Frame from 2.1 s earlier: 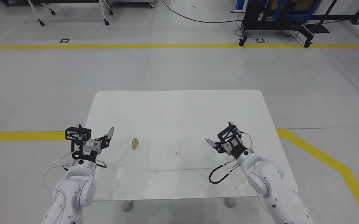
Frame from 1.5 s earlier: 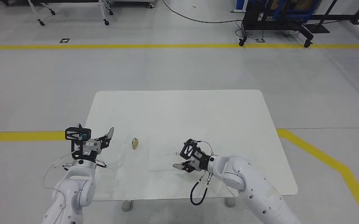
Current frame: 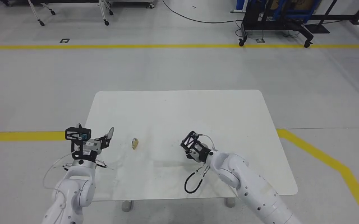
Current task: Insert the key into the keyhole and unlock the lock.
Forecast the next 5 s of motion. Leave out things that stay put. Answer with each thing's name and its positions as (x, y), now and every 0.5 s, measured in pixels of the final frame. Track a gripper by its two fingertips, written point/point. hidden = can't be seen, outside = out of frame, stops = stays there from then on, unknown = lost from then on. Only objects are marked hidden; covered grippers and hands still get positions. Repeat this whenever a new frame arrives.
small silver key with ring: hidden hidden hidden (180, 144) (181, 143) (178, 140) (171, 140) (167, 142) stops
robot's left gripper: (78, 125)/(115, 128) (78, 125)/(115, 128) (109, 119)/(143, 136) (139, 126)/(166, 147) (132, 125)/(162, 144) (138, 130)/(146, 135) (157, 141)/(157, 147) (162, 142)/(163, 145) (164, 144)/(164, 144) stops
robot's right gripper: (182, 144)/(182, 143) (182, 149)/(182, 148) (181, 149)/(181, 149) (179, 145)/(179, 145) (185, 138)/(185, 138) (180, 138)/(181, 138) (175, 137)/(175, 137) (169, 140)/(169, 140) (169, 141)/(169, 141) (168, 141)/(168, 140) (168, 144)/(167, 143)

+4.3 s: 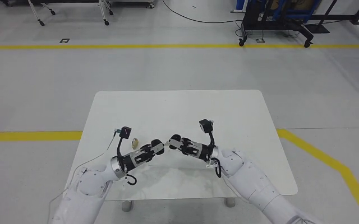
small silver key with ring: (165, 144) (164, 146) (169, 144) (174, 142) (176, 141) (177, 139) stops
brass padlock: (135, 143) (135, 143) hidden hidden hidden hidden (137, 142) (139, 137) (140, 136) (138, 139) (137, 142)
robot's left gripper: (164, 144)/(164, 144) (164, 145)/(165, 145) (164, 145)/(164, 145) (148, 134)/(154, 141) (118, 134)/(142, 150) (129, 138)/(141, 145) (134, 141)/(134, 142) (135, 134)/(135, 134) (131, 134)/(132, 134) (134, 142)/(135, 142) (134, 141)/(136, 142)
robot's right gripper: (169, 140)/(169, 140) (168, 143)/(168, 142) (167, 146)/(167, 145) (176, 140)/(176, 140) (181, 135)/(181, 135) stops

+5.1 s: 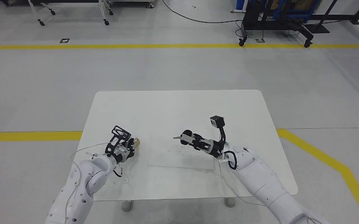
small silver key with ring: (178, 138) (178, 138) (178, 138) (180, 133) (182, 128) (181, 128) (173, 127) (174, 131) (175, 135) (177, 138) (177, 139)
brass padlock: (136, 143) (137, 143) (136, 138) (145, 136) (154, 133) (156, 137) (165, 136) (167, 135) (170, 135) stops
robot's left gripper: (134, 141)/(136, 142) (136, 139)/(136, 140) (135, 132)/(135, 132) (141, 131)/(141, 131) (158, 129)/(158, 129) (160, 133)/(160, 132) (170, 133)/(170, 133) (172, 130)/(172, 130) (174, 133)/(174, 132) (176, 132)/(176, 132) (177, 134)/(177, 134)
robot's right gripper: (181, 135)/(181, 135) (181, 135)/(181, 135) (181, 135)/(181, 135) (183, 132)/(183, 131) (184, 126)/(184, 126) (184, 127)/(184, 127) (174, 126)/(174, 126) (176, 124)/(176, 124) (178, 127)/(178, 127) (177, 141)/(177, 140) (180, 140)/(180, 139)

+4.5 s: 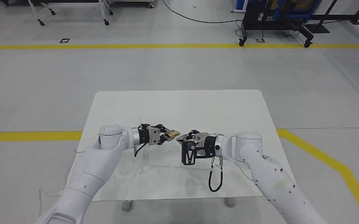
small silver key with ring: (177, 138) (177, 139) (177, 139) (176, 140) (177, 140) (178, 138) (178, 134) (178, 131) (177, 129) (180, 127) (184, 125)
brass padlock: (172, 134) (172, 135) (173, 136) (172, 137) (173, 137) (173, 136) (173, 132) (172, 127) (172, 123) (174, 122) (176, 121)
robot's left gripper: (176, 132)/(176, 132) (177, 134)/(177, 134) (177, 135)/(177, 135) (177, 136)/(178, 135) (178, 136)/(178, 136) (178, 136)/(178, 135) (174, 124)/(174, 124) (172, 116)/(172, 116) stops
robot's right gripper: (177, 141)/(177, 140) (180, 140)/(180, 139) (179, 140)/(179, 140) (178, 141)/(178, 141) (176, 142)/(176, 141) (177, 139)/(177, 138) (184, 148)/(190, 115) (178, 147)/(187, 115) (178, 132)/(180, 125) (178, 128)/(178, 128) (184, 125)/(184, 125)

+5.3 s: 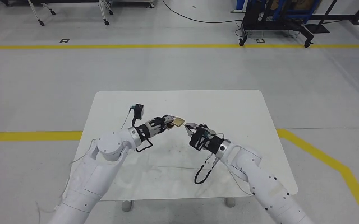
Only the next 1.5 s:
small silver key with ring: (185, 125) (177, 135) (179, 153) (178, 148)
brass padlock: (177, 121) (173, 127) (177, 145) (177, 142)
white foam pad: (181, 150) (183, 150) (188, 151) (191, 148)
robot's left gripper: (174, 117)/(174, 117) (175, 120)/(175, 120) (179, 137)/(180, 137) (174, 139)/(183, 134)
robot's right gripper: (184, 125)/(185, 125) (180, 132)/(189, 117) (198, 129)/(222, 102) (198, 129)/(222, 102)

